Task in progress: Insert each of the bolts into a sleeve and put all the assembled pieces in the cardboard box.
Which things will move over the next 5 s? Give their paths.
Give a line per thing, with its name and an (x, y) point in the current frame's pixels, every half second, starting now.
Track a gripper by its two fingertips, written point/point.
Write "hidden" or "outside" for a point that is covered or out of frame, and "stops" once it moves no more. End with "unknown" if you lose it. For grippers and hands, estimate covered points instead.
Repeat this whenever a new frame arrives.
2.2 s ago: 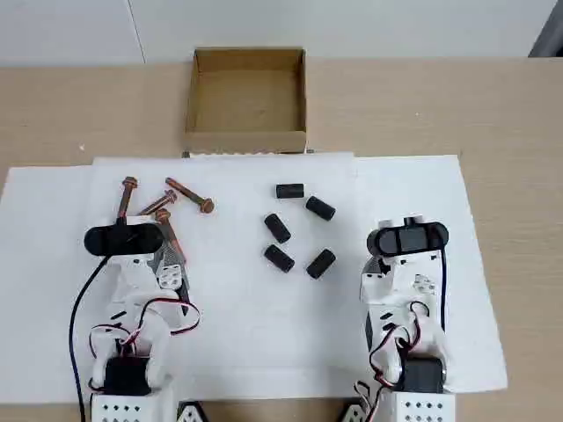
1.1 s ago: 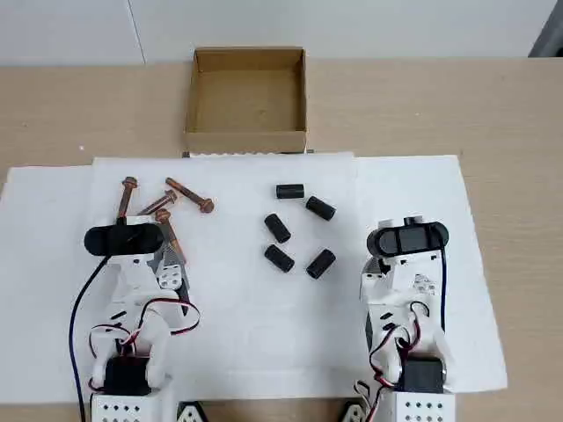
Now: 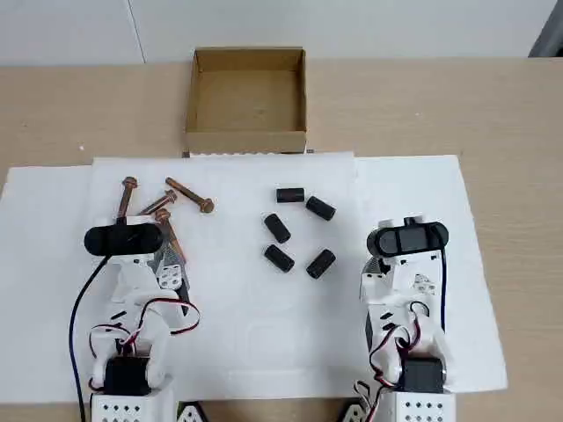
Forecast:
left gripper: (161, 243)/(167, 242) (161, 243)/(167, 242) (165, 243)/(171, 242) (158, 241)/(174, 239) (148, 223)/(174, 221) (145, 199)/(174, 198) (146, 204)/(176, 203) (144, 215)/(175, 215) (123, 227)/(155, 226) (115, 239)/(147, 239) (118, 245)/(149, 247)
right gripper: (376, 254)/(383, 253) (376, 254)/(383, 253) (376, 254)/(383, 253) (376, 254)/(383, 253) (376, 254)/(383, 253) (374, 254)/(381, 253) (372, 252)/(380, 251) (368, 237)/(384, 234) (342, 206)/(364, 196) (316, 201)/(339, 186) (311, 212)/(332, 196)

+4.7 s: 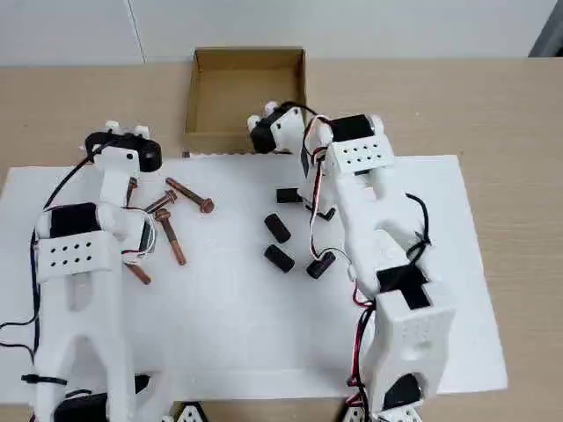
copper-coloured bolt: (172, 236) (172, 236) (172, 236) (172, 236) (172, 236) (172, 236) (179, 235) (182, 233) stops
black cylindrical sleeve: (320, 208) (320, 208) (320, 208) (339, 201) (353, 197) stops
left gripper: (118, 244)/(149, 244) (119, 246)/(150, 248) (120, 247)/(152, 249) (128, 237)/(159, 238) (139, 231)/(165, 231) (148, 248)/(171, 242) (157, 242)/(180, 236) (160, 227)/(185, 223) (164, 216)/(188, 213) (168, 219)/(188, 216) (171, 222)/(188, 219)
right gripper: (310, 207)/(333, 191) (312, 215)/(332, 199) (313, 215)/(329, 201) (330, 206)/(345, 194) (344, 202)/(359, 190) stops

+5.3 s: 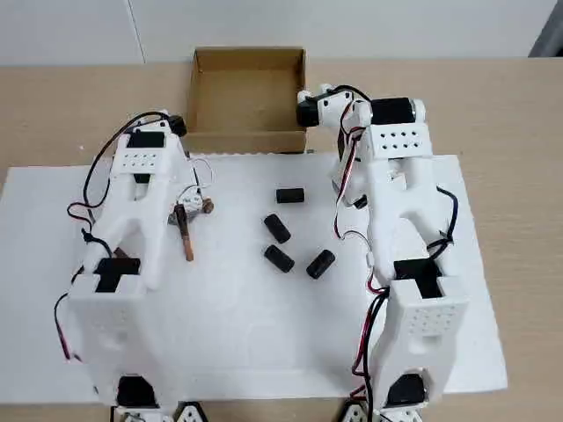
copper-coloured bolt: (183, 230) (198, 224) (210, 224) (209, 223) (211, 216) (223, 224) (241, 233) (254, 246) (267, 259) (274, 266) (299, 254)
black cylindrical sleeve: (355, 197) hidden hidden (362, 226) (327, 238) (285, 252) (271, 259) (272, 262) (273, 264) hidden (303, 249)
left gripper: (173, 223)/(188, 221) (191, 214)/(204, 213) (206, 209)/(217, 210) (204, 208)/(218, 206) (200, 203)/(216, 197) (204, 210)/(221, 203) (220, 218)/(239, 213) (230, 228)/(252, 226) (240, 238)/(265, 239) (241, 238)/(274, 245) (192, 225)/(205, 227)
right gripper: (347, 201)/(362, 190) (354, 200)/(371, 192) (362, 208)/(381, 203) (351, 227)/(371, 222) (315, 238)/(334, 230) (274, 256)/(293, 244) (261, 263)/(280, 251) (262, 267)/(281, 254) (263, 270)/(282, 257) (264, 273)/(283, 258) (287, 258)/(306, 246)

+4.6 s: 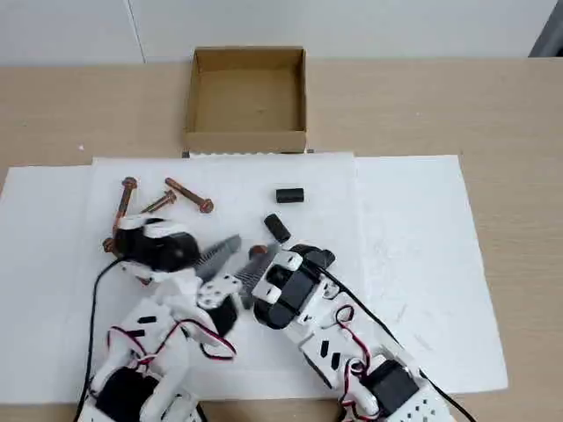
copper-coloured bolt: (274, 266) (305, 251) (318, 242) (299, 161) hidden hidden hidden hidden hidden (281, 110) (281, 110)
black cylindrical sleeve: hidden (303, 249) hidden (291, 137) hidden hidden hidden hidden hidden (279, 105) (279, 105)
left gripper: (238, 236)/(274, 244) (180, 222)/(187, 222) (191, 254)/(197, 254) stops
right gripper: (265, 273)/(283, 258) (293, 254)/(311, 243) (306, 244)/(325, 234) (286, 160)/(305, 151) (266, 119)/(282, 108) (256, 111)/(271, 98) (254, 116)/(276, 97) (259, 137)/(283, 122) (268, 172)/(294, 168) (286, 221)/(313, 223) (302, 255)/(329, 252)

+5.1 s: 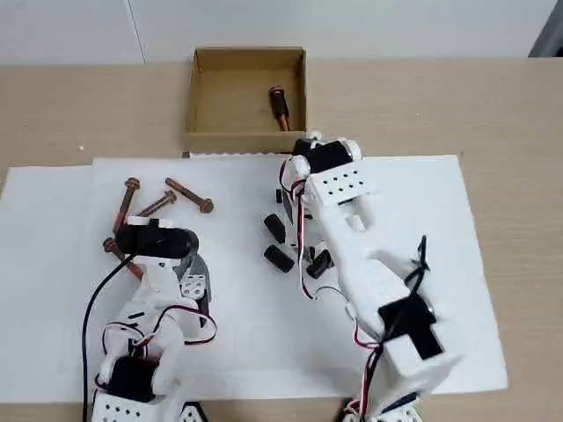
black cylindrical sleeve: (321, 264) (321, 264) (319, 261) (317, 258) (311, 245) (321, 233) (351, 271) hidden hidden hidden hidden
left gripper: (191, 254)/(197, 254) (191, 254)/(197, 254) (191, 254)/(197, 254) (191, 254)/(197, 254) (191, 254)/(197, 254) (168, 246)/(174, 245) (132, 247)/(140, 245) (116, 245)/(133, 239) (104, 252)/(127, 244) (101, 261)/(123, 251) (104, 256)/(134, 241)
right gripper: (305, 261)/(332, 256) (306, 263)/(332, 261) (305, 260)/(330, 261) (304, 257)/(327, 259) (300, 244)/(321, 247) (311, 229)/(332, 234) (342, 264)/(363, 271) (350, 257)/(371, 265) (360, 261)/(381, 269) (372, 284)/(394, 293) (375, 288)/(396, 297)

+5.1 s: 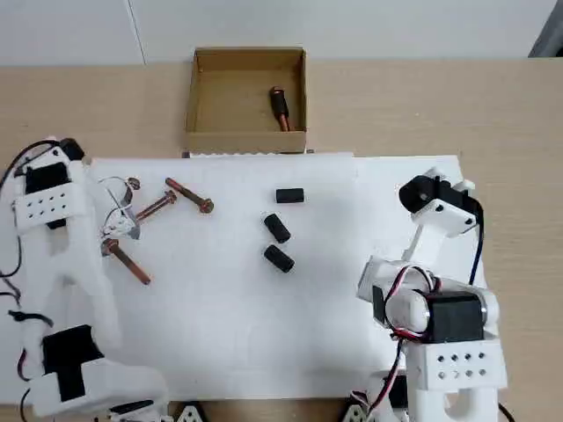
copper-coloured bolt: (127, 261) (127, 261) (127, 261) (121, 268) (126, 251) (139, 221) (160, 210) (192, 215) (224, 229) (238, 236) (243, 238)
black cylindrical sleeve: hidden hidden hidden hidden hidden (383, 265) (356, 258) hidden (271, 272) stops
left gripper: (105, 255)/(137, 238) (107, 266)/(136, 250) (111, 269)/(139, 251) (111, 269)/(124, 260) (116, 248)/(130, 241) (130, 212)/(143, 208) (151, 204)/(164, 199) (180, 207)/(195, 203) (211, 218)/(226, 215) (224, 224)/(240, 222) (229, 227)/(245, 225)
right gripper: (375, 288)/(396, 296) (375, 287)/(396, 295) (375, 287)/(396, 295) (375, 287)/(396, 295) (378, 280)/(399, 287) (370, 265)/(392, 268) (341, 253)/(363, 251) (299, 263)/(319, 255) (268, 275)/(287, 263) (261, 277)/(280, 264) (261, 277)/(280, 264)

